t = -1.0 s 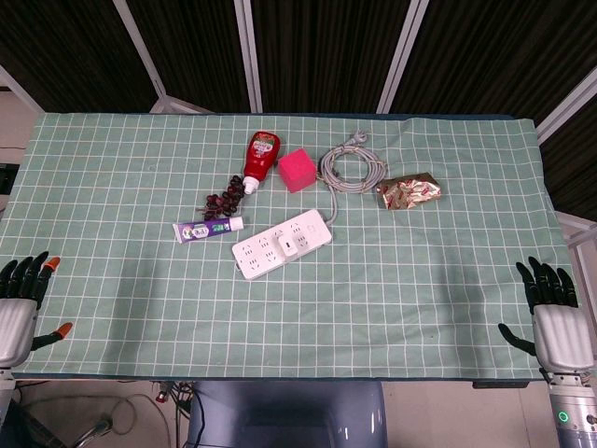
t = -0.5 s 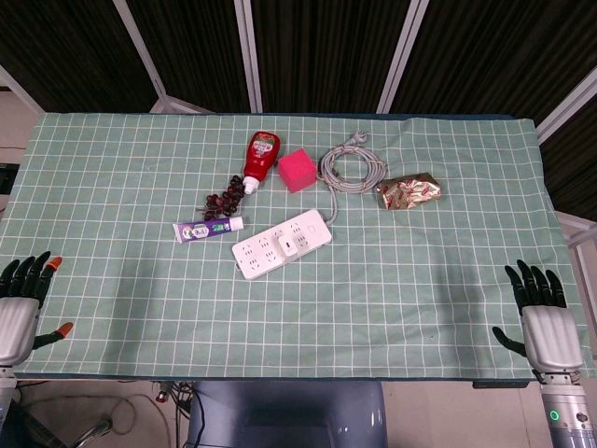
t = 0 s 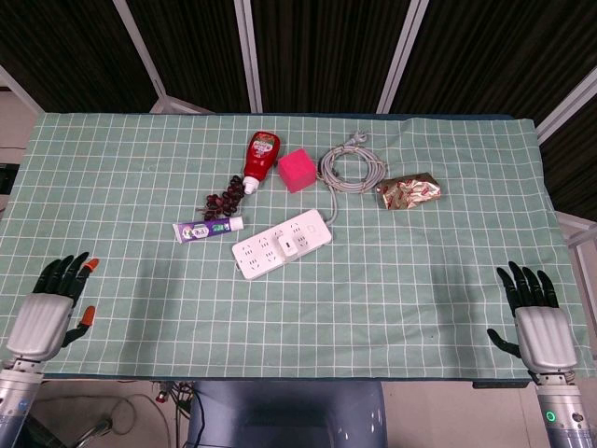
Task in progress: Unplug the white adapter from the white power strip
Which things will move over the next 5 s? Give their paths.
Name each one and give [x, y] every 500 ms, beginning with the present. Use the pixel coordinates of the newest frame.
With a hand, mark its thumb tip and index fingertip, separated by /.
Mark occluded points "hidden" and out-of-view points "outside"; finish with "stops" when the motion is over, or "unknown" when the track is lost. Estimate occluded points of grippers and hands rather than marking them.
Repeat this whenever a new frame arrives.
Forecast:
left robot hand: [91, 308]/[96, 260] [173, 286]/[197, 251] [227, 284]/[250, 259] [233, 285]/[256, 259] [239, 284]/[259, 260] [243, 282]/[262, 260] [248, 283]/[267, 261] stops
right robot hand: [489, 330]/[498, 268] [477, 324]/[481, 260] [479, 311]/[482, 245] [461, 303]/[458, 239] [425, 294]/[411, 233] [386, 288]/[359, 233] [343, 280]/[315, 245] [312, 266]/[289, 235] [300, 254]/[284, 228] stops

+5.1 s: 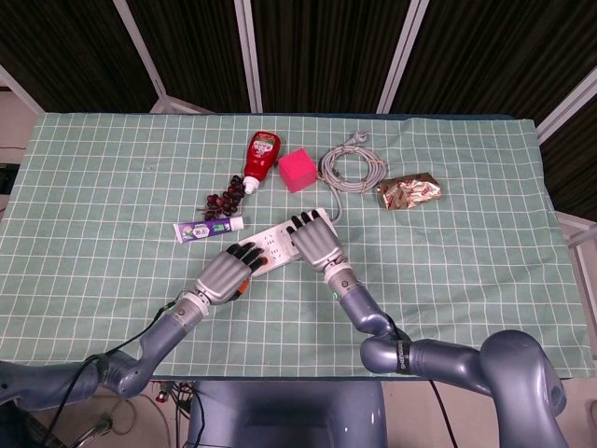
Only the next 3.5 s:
left robot hand: [248, 281]/[266, 260] [249, 280]/[267, 260] [249, 280]/[267, 260] [249, 280]/[268, 260] [250, 280]/[268, 260] [249, 281]/[267, 260] [248, 269]/[265, 245] [206, 253]/[217, 215]
right robot hand: [300, 252]/[288, 229] [298, 251]/[284, 229] [298, 251]/[284, 230] [298, 251]/[285, 231] [298, 251]/[285, 231] [297, 248]/[282, 225] [316, 233]/[302, 204] [378, 242]/[369, 214]

